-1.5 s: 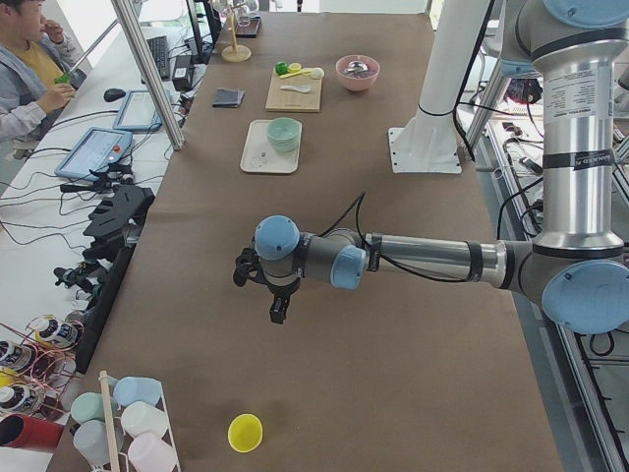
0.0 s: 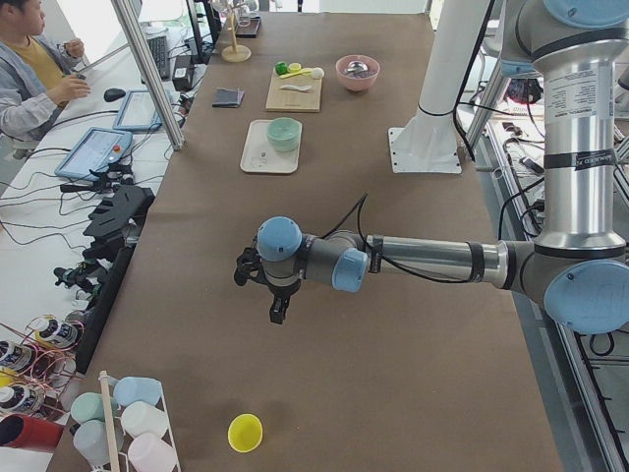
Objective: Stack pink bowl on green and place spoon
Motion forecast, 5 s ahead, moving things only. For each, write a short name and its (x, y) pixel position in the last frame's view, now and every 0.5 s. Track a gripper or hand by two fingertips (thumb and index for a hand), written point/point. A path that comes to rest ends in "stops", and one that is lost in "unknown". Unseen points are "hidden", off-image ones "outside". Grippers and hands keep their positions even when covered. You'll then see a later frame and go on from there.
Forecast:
small pink bowl: hidden hidden hidden hidden hidden hidden hidden (291, 260) hidden hidden (274, 127)
left gripper: (272, 322)/(281, 324) (273, 320)/(281, 322) (273, 318)/(282, 320) (271, 316)/(280, 318) (266, 314)/(275, 316) (264, 308)/(273, 311) (267, 296)/(275, 298) (270, 283)/(278, 285) (265, 248)/(273, 250) (259, 208)/(266, 210) (261, 151)/(269, 153)
right gripper: (298, 12)/(301, 12) (298, 12)/(301, 12) (298, 12)/(301, 12) (298, 12)/(301, 12) (298, 12)/(301, 12) (298, 13)/(301, 13) (298, 18)/(301, 18) (298, 22)/(301, 22) (293, 31)/(297, 31) (288, 41)/(291, 41) (285, 61)/(289, 61)
hand on the left: (79, 77)/(87, 84) (94, 82)/(103, 88) (109, 88)/(118, 91) (116, 90)/(126, 93) stops
hand on the right: (77, 44)/(83, 44) (97, 43)/(103, 46) (117, 43)/(124, 48) (126, 41)/(133, 48) (125, 40)/(132, 45) (125, 38)/(132, 43) (125, 38)/(132, 43) (126, 38)/(133, 43) (138, 40)/(147, 42) (153, 42)/(164, 40) (154, 41)/(166, 39)

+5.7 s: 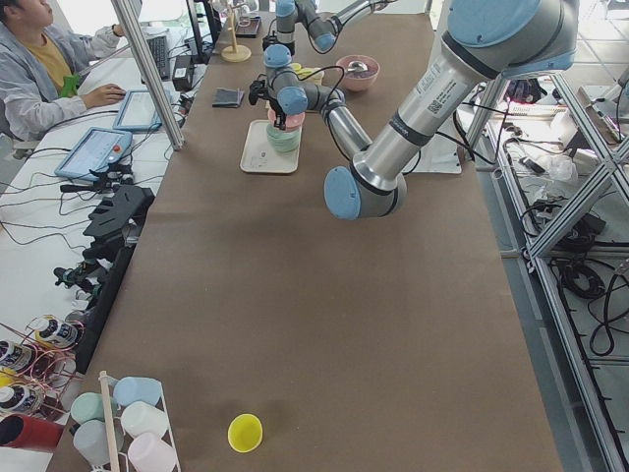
left gripper: (276, 128)/(283, 130) (273, 131)/(279, 132) (270, 135)/(277, 138) (268, 140)/(274, 143) (268, 154)/(274, 156) (267, 168)/(274, 170) (258, 184)/(266, 186) (252, 216)/(260, 219) (252, 275)/(260, 279) (252, 308)/(261, 311) (254, 307)/(263, 309)
right gripper: (284, 86)/(288, 86) (286, 89)/(290, 89) (285, 89)/(289, 89) (284, 89)/(288, 89) (278, 99)/(282, 99) (271, 108)/(275, 108) (269, 72)/(272, 72) (270, 43)/(273, 42) (277, 23)/(281, 22) (282, 12)/(286, 12) (285, 13)/(288, 13)
hand on the left: (116, 90)/(126, 93) (116, 90)/(125, 93) (114, 87)/(125, 93) (112, 85)/(125, 92) (105, 83)/(115, 85) (97, 80)/(105, 78) (78, 68)/(94, 72) (67, 66)/(85, 73) (70, 78)/(82, 84) (73, 84)/(81, 88) (75, 82)/(83, 87)
hand on the right: (121, 30)/(128, 32) (102, 51)/(111, 52) (104, 58)/(112, 61) (109, 63)/(116, 70) (109, 63)/(115, 71) (109, 64)/(114, 73) (108, 64)/(113, 73) (99, 66)/(105, 74) (79, 72)/(85, 78) (68, 75)/(74, 81) outside

